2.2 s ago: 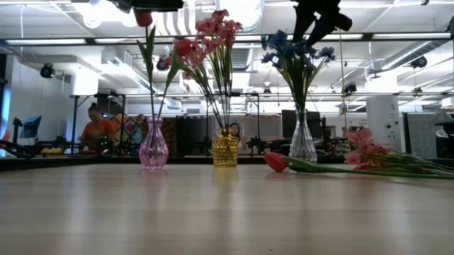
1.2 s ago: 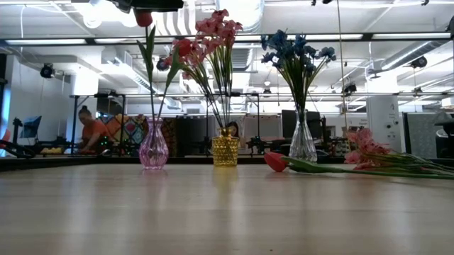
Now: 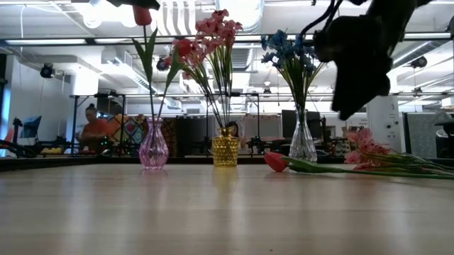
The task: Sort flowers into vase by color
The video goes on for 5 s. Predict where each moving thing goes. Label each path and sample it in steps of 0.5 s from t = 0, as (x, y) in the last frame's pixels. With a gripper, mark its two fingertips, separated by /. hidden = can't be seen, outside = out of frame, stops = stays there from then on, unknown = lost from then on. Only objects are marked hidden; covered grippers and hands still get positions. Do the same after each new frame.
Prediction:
red tulip with long stem: (340, 167) (340, 167) (336, 167) (335, 169) (294, 110) (267, 10) (256, 6) (252, 6) (247, 7) (222, 10) (174, 13)
robot's left gripper: (157, 6)/outside (144, 3)/outside (144, 13)/(139, 3) (143, 23)/(139, 13) (147, 21)/(142, 8) (159, 10)/outside outside outside outside outside (180, 14)/(180, 14)
robot's right gripper: (335, 112)/(342, 120) (316, 133)/(321, 137) (311, 176)/(316, 171) (311, 173)/(311, 173) (255, 99)/(255, 99) outside outside outside outside outside outside

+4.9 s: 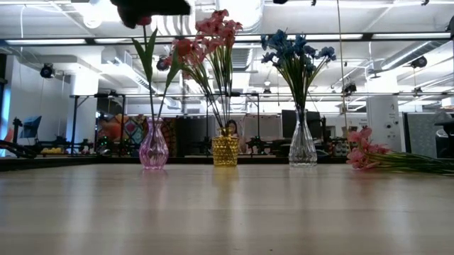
red tulip with long stem: (181, 14) (147, 7) (143, 12) (146, 21) (150, 29) (152, 37) (152, 40) (152, 45) (154, 52) (154, 55) (153, 56)
robot's left gripper: (192, 9)/(192, 8) (151, 3)/(151, 3) (148, 29)/(148, 29) (152, 36)/(152, 36) (154, 40)/(154, 40) (157, 45)/(157, 45) (156, 48)/(156, 48) (155, 53)/(155, 53) (158, 61)/(158, 61) (157, 64)/(160, 64) (155, 63)/(164, 62)

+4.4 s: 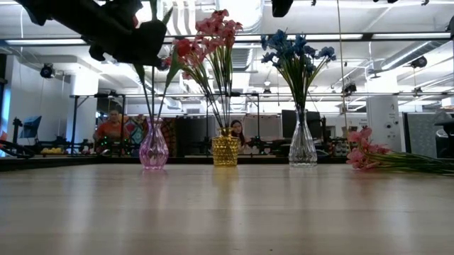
red tulip with long stem: (154, 55) (153, 56) (152, 57) (158, 59) (166, 62) stops
pink flower bunch: (400, 158) (400, 158) (400, 158) (400, 158) (400, 158) (400, 158) (400, 158) (400, 158) (397, 157) (374, 132) (318, 69)
robot's left gripper: (158, 63)/(159, 63) (157, 63)/(165, 62) (148, 57)/(158, 57) (140, 67)/(147, 66) (127, 59)/(131, 55) (118, 16)/(119, 9) (115, 11)/(116, 4) (115, 12)/(116, 4) (117, 15)/(118, 8) (117, 15)/(118, 8) outside
robot's right gripper: outside outside outside outside outside/(245, 6) (311, 86)/(321, 98) (401, 125)/(417, 127) (432, 151)/(447, 147) (447, 181)/outside (446, 176)/(446, 176) (300, 74)/(300, 75)

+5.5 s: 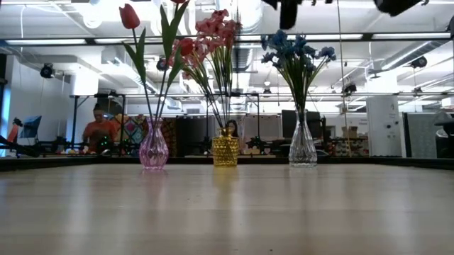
pink flower bunch: (238, 11) (227, 13) (233, 24) (235, 31) (235, 36) (233, 40) (228, 40) (227, 43) (227, 46) (228, 50) (228, 53)
robot's right gripper: outside outside (231, 21)/(231, 21) (234, 27)/(234, 27) (232, 35)/(232, 35) (233, 35)/(234, 35) (225, 35)/(225, 35) (225, 37)/(226, 37) (226, 40)/(226, 40) (226, 41)/(226, 41) (227, 44)/(228, 44)

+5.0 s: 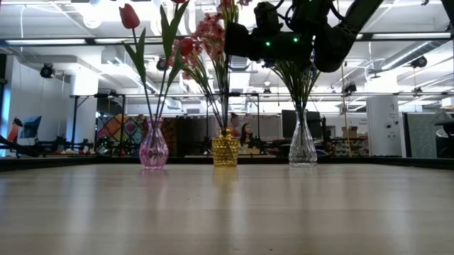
pink flower bunch: (228, 53) (229, 56) (229, 58) (229, 60) (227, 62) (220, 63) (219, 66) (224, 67) stops
robot's right gripper: (227, 44)/(228, 44) (228, 47)/(228, 47) (227, 49)/(227, 50) (226, 51)/(230, 52) (222, 55)/(230, 57) (213, 63)/(224, 62) (212, 65)/(222, 65) (218, 69)/(231, 68) (222, 64)/(234, 64) (223, 59)/(232, 59) (223, 56)/(229, 57)

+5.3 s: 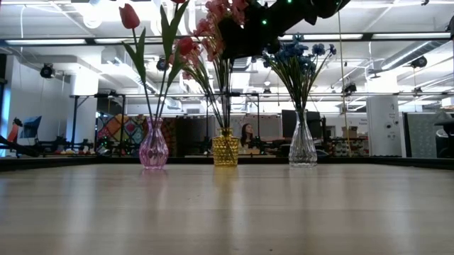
robot's right gripper: (224, 57)/(229, 57) (224, 68)/(230, 68) (222, 68)/(231, 68) (224, 66)/(238, 65) (231, 62)/(243, 61) (234, 56)/(246, 56) (236, 54)/(247, 53) (248, 43)/(258, 44) (269, 32)/(278, 36) (261, 66)/(273, 68) (238, 81)/(251, 80)

